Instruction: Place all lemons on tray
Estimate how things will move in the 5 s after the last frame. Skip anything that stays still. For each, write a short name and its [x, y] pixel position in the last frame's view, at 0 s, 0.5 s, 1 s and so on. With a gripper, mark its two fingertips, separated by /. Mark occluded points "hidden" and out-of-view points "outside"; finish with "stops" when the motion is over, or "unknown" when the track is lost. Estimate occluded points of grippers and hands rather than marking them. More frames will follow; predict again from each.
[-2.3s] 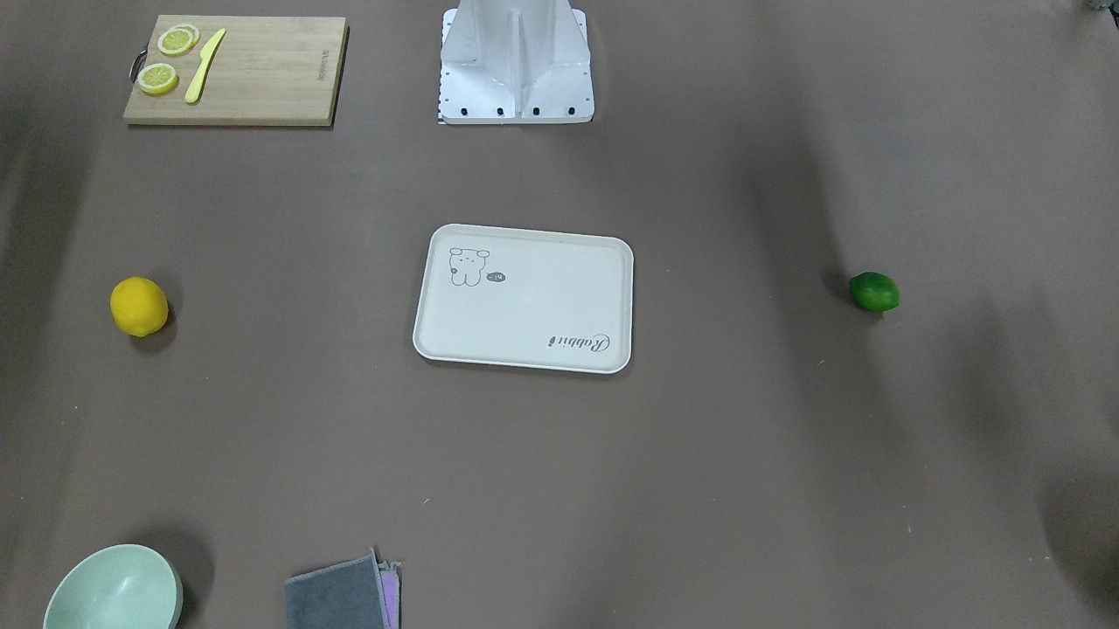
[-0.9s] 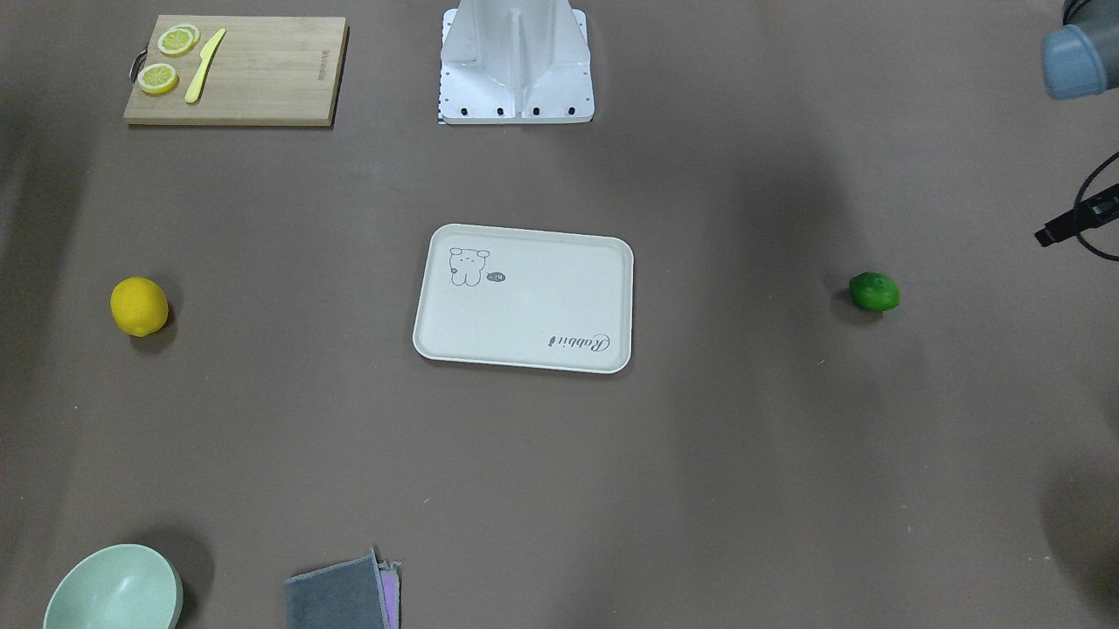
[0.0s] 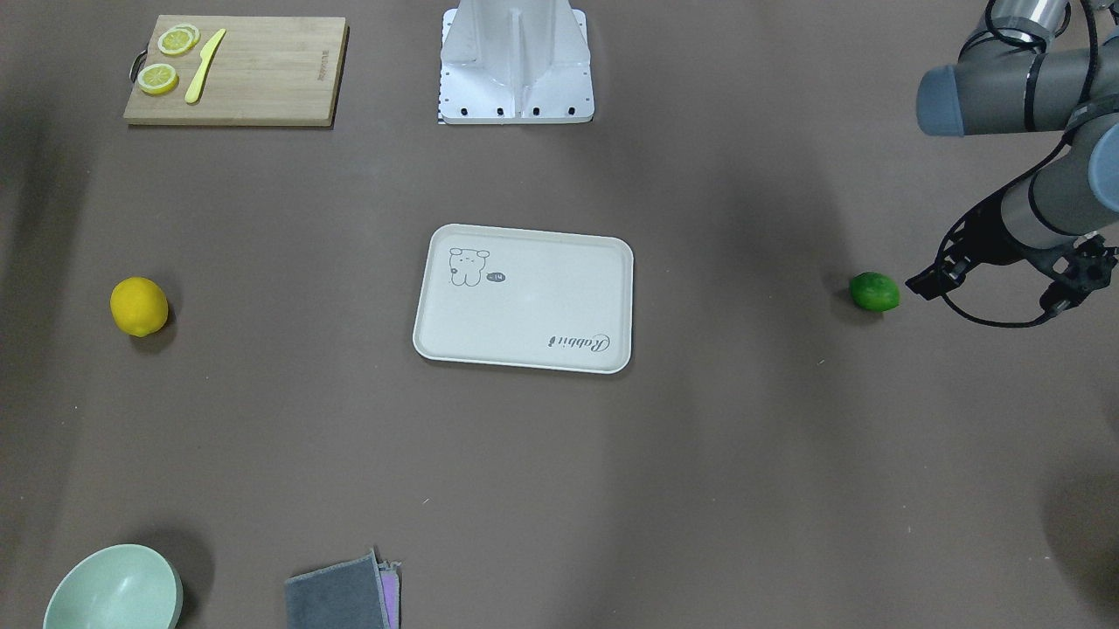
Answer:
yellow lemon: [138, 306] [138, 306] [138, 306] [138, 306] [138, 306] [139, 307] [140, 309] [161, 314] [242, 318] [386, 307] [434, 303]
green lime: [874, 292] [874, 292] [874, 292] [874, 287] [873, 279] [868, 264] [863, 249] [862, 239] [858, 244] [833, 271] [790, 288]
robot's left gripper: [954, 244]/[913, 285] [940, 269]/[909, 313] [921, 271]/[896, 314] [894, 261]/[871, 302] [883, 268]/[866, 298] [867, 264]/[851, 284] [864, 247]/[841, 261] [882, 226]/[849, 229] [870, 242]/[833, 244] [848, 265]/[810, 267] [802, 287]/[764, 289]
robot's right gripper: outside outside [101, 298]/[34, 299] [151, 306]/[85, 310] [173, 311]/[109, 317] [187, 307]/[125, 314] [183, 307]/[138, 312] [178, 308]/[133, 312] [274, 314]/[228, 321] [425, 299]/[380, 307] [487, 296]/[444, 303]

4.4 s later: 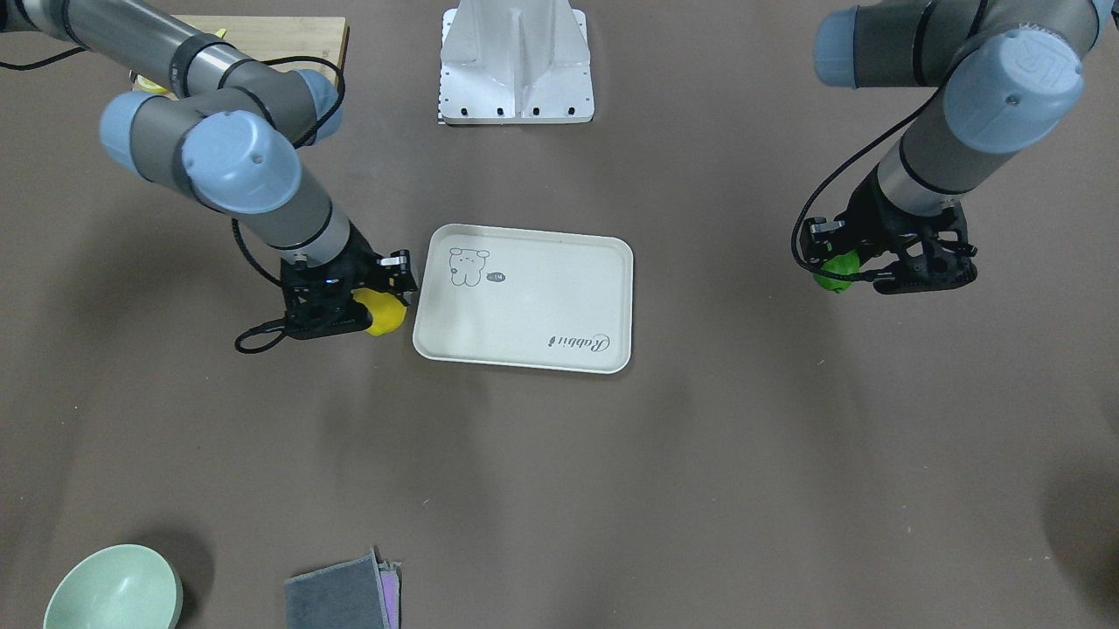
yellow lemon: [379, 308] [427, 303] [462, 301] stops
green lime: [839, 269] [796, 285] [749, 299] [692, 308] [634, 317] [600, 321] stops
robot's left gripper: [850, 262]/[812, 265] [810, 286]/[772, 288] [772, 290]/[733, 292] [690, 289]/[653, 293] [638, 311]/[604, 315] [617, 312]/[584, 316] [638, 303]/[579, 308] [759, 300]/[695, 302] [939, 299]/[873, 300] [1084, 243]/[1017, 241] outside/[1059, 186]
robot's right gripper: [408, 302]/[364, 310] [483, 296]/[440, 303] [493, 294]/[449, 302] [493, 295]/[433, 306] [353, 312]/[288, 316] [238, 304]/[172, 300] [53, 281]/outside outside outside stops

